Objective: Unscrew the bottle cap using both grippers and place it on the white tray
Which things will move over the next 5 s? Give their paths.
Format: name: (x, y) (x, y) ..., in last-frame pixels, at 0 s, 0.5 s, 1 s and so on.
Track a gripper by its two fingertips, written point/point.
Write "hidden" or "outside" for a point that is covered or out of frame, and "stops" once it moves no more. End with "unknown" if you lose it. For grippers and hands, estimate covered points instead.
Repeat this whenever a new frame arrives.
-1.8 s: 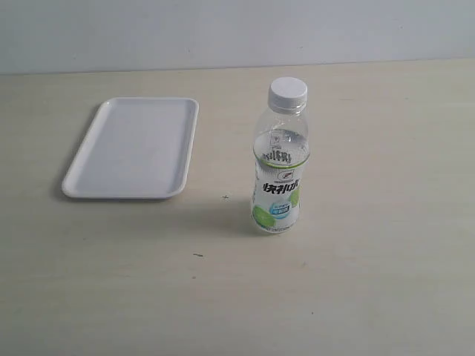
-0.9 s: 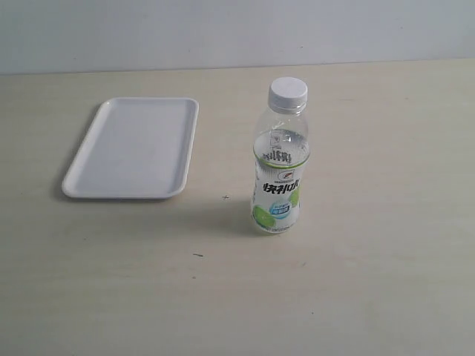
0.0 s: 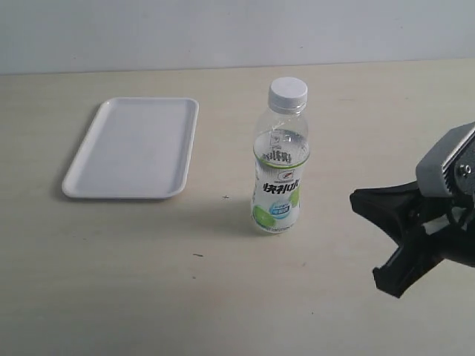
robot's right gripper: (354, 196)/(354, 196) (336, 217)/(341, 212) (305, 221)/(339, 188) (287, 217)/(319, 178) (279, 213)/(310, 174) (279, 213)/(309, 173) (271, 210)/(303, 166) (263, 203)/(293, 164) (257, 199)/(286, 159) (251, 194)/(277, 153) (249, 196)/(268, 165)

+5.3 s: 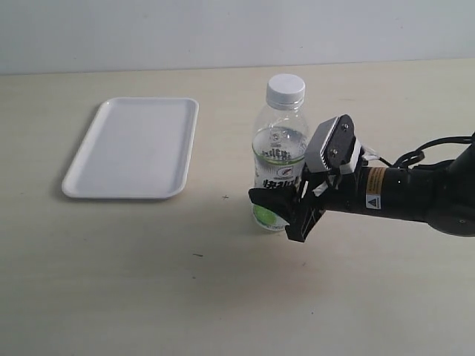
clear plastic bottle with lime label: (279, 159) (284, 154) (283, 154) (283, 154) (283, 154) (282, 154) (280, 150) (277, 146) (277, 144) stops
white bottle cap: (286, 89) (291, 82) (290, 83) (290, 84) (289, 84) (288, 84) (282, 83) (276, 81) (271, 81) (267, 81) (265, 81)
robot's left gripper: outside outside outside outside outside (122, 45)/(122, 46) (254, 45)/(254, 45) (265, 39)/(269, 84) (265, 19)/(273, 73) (252, 55)/(263, 104) (249, 48)/(254, 99)
robot's right gripper: (250, 193)/(268, 164) (253, 186)/(272, 161) (252, 187)/(271, 161) (252, 188)/(271, 161) (252, 188)/(271, 161) (252, 188)/(271, 161) (253, 190)/(270, 160) (255, 182)/(272, 153) (256, 181)/(272, 151) (257, 180)/(273, 150) (265, 180)/(279, 148)

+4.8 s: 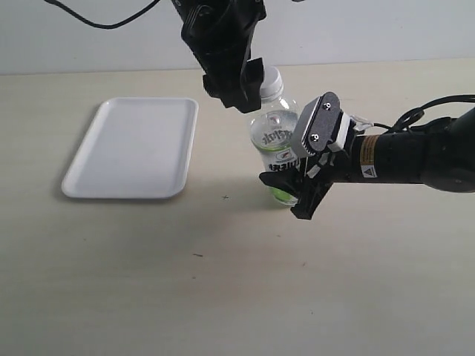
robot's left gripper: (244, 54)/(253, 103) (257, 49)/(258, 101) (263, 50)/(264, 103) (266, 57)/(266, 98) (267, 60)/(267, 95) (262, 63)/(278, 92) (265, 69)/(292, 87) (268, 57)/(307, 86) (283, 30)/(283, 85) (271, 45)/(261, 96) (268, 47)/(258, 97)

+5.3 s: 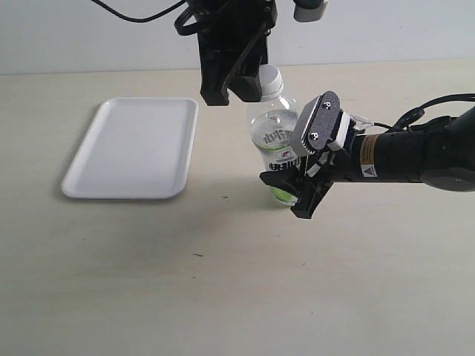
robot's left gripper: (262, 59)/(254, 94) (262, 55)/(253, 99) (262, 54)/(255, 98) (269, 53)/(263, 98) (270, 57)/(265, 93) (268, 58)/(267, 92) (260, 61)/(276, 88) (255, 69)/(287, 82) (258, 70)/(292, 80) (259, 65)/(296, 75) (256, 61)/(307, 76)

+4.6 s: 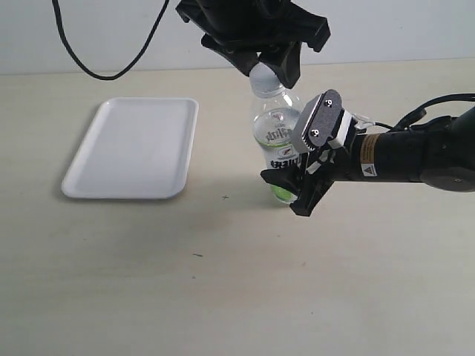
robot's left gripper: (258, 64)/(298, 76) (255, 59)/(306, 75) (263, 24)/(304, 55) (281, 6)/(278, 64) (278, 23)/(269, 78) (272, 26)/(263, 80) (268, 49)/(260, 92) (277, 52)/(269, 96) (272, 52)/(264, 93) (275, 56)/(271, 91) (266, 62)/(286, 85)

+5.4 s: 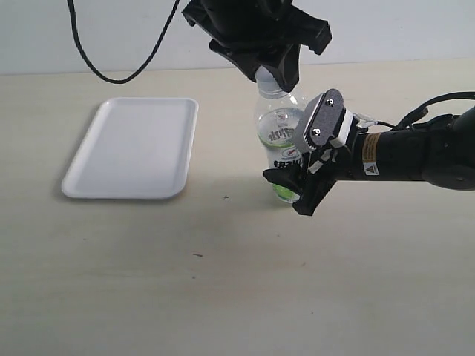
white bottle cap: (272, 77) (273, 76) (272, 76) (298, 52) (209, 8) (170, 70) (143, 127) (133, 148) stops
robot's left gripper: (267, 71)/(300, 81) (266, 72)/(301, 79) (265, 69)/(300, 76) (287, 44)/(324, 50) outside (163, 73)/(187, 87) (145, 127)/(167, 138) (130, 146)/(154, 153) (119, 143)/(152, 153) (110, 100)/(111, 100) (55, 30)/(56, 30)

